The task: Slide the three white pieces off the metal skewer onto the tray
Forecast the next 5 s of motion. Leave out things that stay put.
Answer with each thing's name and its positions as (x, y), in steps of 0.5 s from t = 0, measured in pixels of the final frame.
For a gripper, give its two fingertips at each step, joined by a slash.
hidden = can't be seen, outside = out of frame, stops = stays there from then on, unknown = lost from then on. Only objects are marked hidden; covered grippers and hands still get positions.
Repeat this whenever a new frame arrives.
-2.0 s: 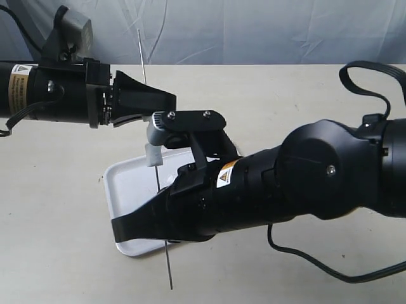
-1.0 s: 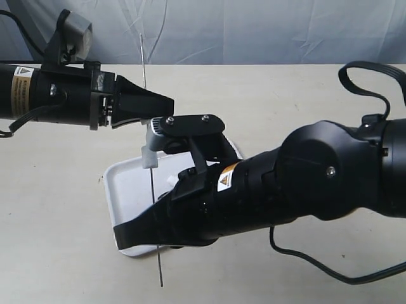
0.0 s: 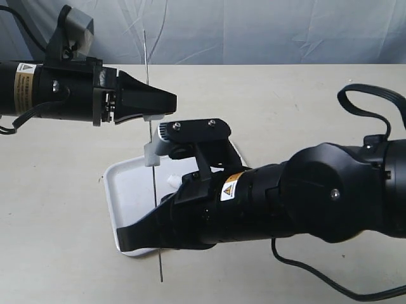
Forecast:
metal skewer: (153, 156) (154, 158) (154, 158) (154, 154) (156, 160) (159, 184) (167, 189) (175, 170) (166, 167) (151, 175) (151, 168)
white marshmallow piece: (154, 109) (155, 112) (155, 111) (156, 108) (156, 116) (157, 140) (165, 144) (175, 120) (167, 115) (152, 120) (153, 114)
white marshmallow piece: (152, 155) (154, 158) (154, 158) (154, 155) (156, 163) (159, 189) (167, 193) (175, 170) (166, 168) (151, 175) (151, 168)
robot's left gripper: (178, 105)/(180, 103) (179, 107)/(181, 106) (178, 107)/(181, 105) (179, 101)/(181, 99) (180, 94)/(181, 93) (176, 109)/(178, 109) (168, 92)/(175, 87) (143, 119)/(148, 115) (151, 113)/(155, 108) (167, 121)/(172, 116) (167, 124)/(171, 120)
robot's right gripper: (148, 232)/(149, 231) (148, 236)/(150, 236) (148, 237)/(149, 236) (147, 237)/(148, 236) (152, 242)/(154, 242) (155, 255)/(156, 255) (164, 290)/(165, 290) (170, 256)/(171, 256) (164, 262)/(165, 261) (143, 276)/(144, 276) (141, 273)/(143, 272)

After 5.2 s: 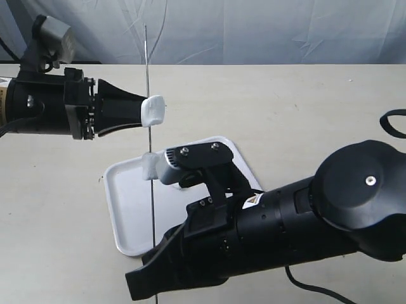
metal skewer: (151, 166) (161, 165) (161, 164) (162, 163) (162, 163) (161, 165) (160, 167) (159, 167) (158, 167) (158, 166) (159, 164)
white marshmallow piece: (153, 111) (168, 116) (168, 115) (169, 113) (169, 113) (168, 114) (167, 116) (166, 116) stops
white marshmallow piece: (151, 166) (160, 172) (160, 170) stops
robot's left gripper: (165, 117)/(169, 113) (158, 129)/(162, 128) (152, 135)/(157, 136) (156, 114)/(161, 113) (160, 112)/(165, 108) (176, 112)/(181, 109) (176, 122)/(180, 122) (167, 121)/(171, 120) (165, 118)/(169, 117) stops

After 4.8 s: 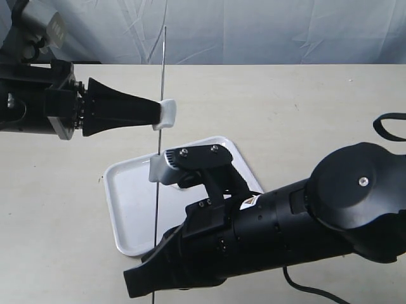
metal skewer: (159, 166) (160, 160) (158, 151) (153, 151) (151, 208) (154, 183) (156, 172) (157, 171) (159, 170) (155, 170) (154, 166)
white marshmallow piece: (164, 115) (165, 112) (163, 106) (156, 105) (150, 158) (159, 130) (162, 120) (163, 119) (164, 118) (160, 117) (158, 115)
white marshmallow piece: (159, 168) (159, 166) (158, 159) (153, 149) hidden (155, 175) (156, 174) (157, 172) (158, 170) (154, 170) (154, 168)
robot's left gripper: (166, 116)/(166, 116) (167, 107)/(167, 107) (167, 104)/(167, 104) (156, 80)/(156, 80) outside (144, 50)/(144, 50) (153, 111)/(153, 111) (164, 117)/(171, 118) (167, 124)/(175, 124) (170, 123)/(178, 123) (155, 109)/(162, 109)
robot's right gripper: (143, 265)/(144, 265) (143, 263)/(144, 262) (143, 264)/(144, 264) (142, 255)/(143, 254) outside (140, 291)/(141, 290) (141, 262)/(143, 262) stops

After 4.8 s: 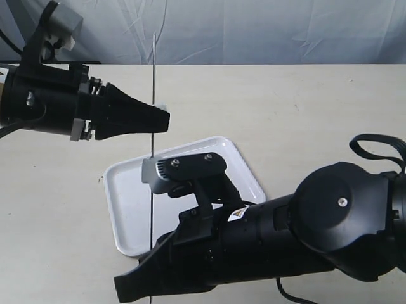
metal skewer: (152, 170) (155, 159) (155, 159) (152, 161) (150, 163) (150, 161) (149, 158) (147, 160) (145, 162) stops
white marshmallow piece: (157, 117) (159, 111) (159, 111) (154, 112) (151, 112) (151, 111) (151, 106) (148, 107) (145, 109) stops
white marshmallow piece: (152, 170) (155, 164) (155, 164) (152, 164) (150, 163) (150, 163) (149, 160) (147, 161) stops
robot's left gripper: (168, 126)/(175, 126) (143, 98)/(149, 97) (180, 115)/(188, 116) (180, 116)/(191, 116) (171, 103)/(181, 103) (149, 96)/(157, 94) (144, 123)/(153, 123) (136, 115)/(146, 115) (141, 125)/(151, 124) (130, 118)/(139, 117) (136, 121)/(144, 120)
robot's right gripper: (140, 267)/(141, 266) (142, 258)/(144, 257) (143, 257)/(144, 256) (142, 259)/(143, 258) (142, 258)/(143, 258) (142, 258)/(144, 257) (140, 252)/(142, 251) (138, 258)/(140, 258) stops

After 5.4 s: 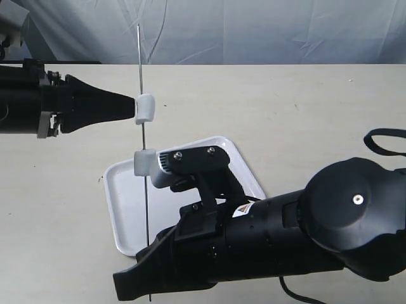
metal skewer: (145, 163) (150, 162) (151, 156) (152, 153) (152, 152) (150, 155) (152, 150) (155, 140) (156, 117) (149, 106) (129, 111)
white marshmallow piece: (145, 110) (154, 110) (155, 106) (155, 103) (154, 103) (152, 106) (154, 104) (158, 92) (150, 46) (135, 20) (110, 25)
white marshmallow piece: (145, 163) (150, 164) (151, 160) (152, 158) (152, 157) (150, 158) (152, 158) (154, 147) (152, 104) (142, 80) (121, 84)
robot's left gripper: (134, 113)/(142, 112) (162, 125)/(171, 125) (128, 116)/(137, 115) (148, 95)/(154, 92) (146, 106)/(160, 106) (165, 107)/(179, 108) (165, 106)/(171, 107) (171, 92)/(176, 93) (166, 55)/(171, 55) outside (128, 22)/(132, 21)
robot's right gripper: (138, 262)/(139, 261) (137, 264)/(138, 263) (137, 262)/(139, 262) (144, 247)/(145, 246) (143, 251)/(145, 250) (143, 252)/(144, 252) (142, 254)/(144, 254) (143, 254)/(144, 253) (143, 242)/(144, 241) outside (149, 290)/(149, 290)

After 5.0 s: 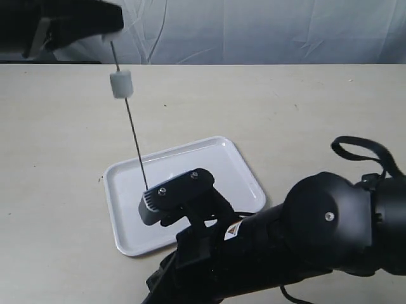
metal skewer: (129, 111) (120, 147) (111, 183) (118, 181) (122, 178) (126, 174) (123, 156) (118, 130) (117, 86) (109, 49) (103, 29)
white marshmallow piece: (110, 25) (108, 77) (107, 128) (114, 127) (115, 125) (116, 122) (116, 110) (115, 92) (112, 44) hidden hidden
white marshmallow piece: (121, 84) (116, 133) (111, 182) hidden hidden (123, 175) hidden hidden hidden hidden hidden
robot's left gripper: (128, 22)/(132, 21) (116, 103)/(119, 102) (122, 126)/(125, 125) (130, 126)/(132, 124) (132, 124)/(134, 122) (133, 119)/(134, 117) (133, 120)/(134, 119) (129, 85)/(131, 84) (128, 39)/(130, 37) outside (108, 8)/(111, 6)
robot's right gripper: (149, 290)/(149, 290) (130, 280)/(162, 256) (90, 199)/(139, 181) (88, 184)/(137, 170) (100, 175)/(131, 167) (109, 173)/(122, 170) (107, 187)/(117, 184) (110, 189)/(119, 187) (123, 199)/(131, 197) (139, 244)/(145, 242) (180, 192)/(185, 191)

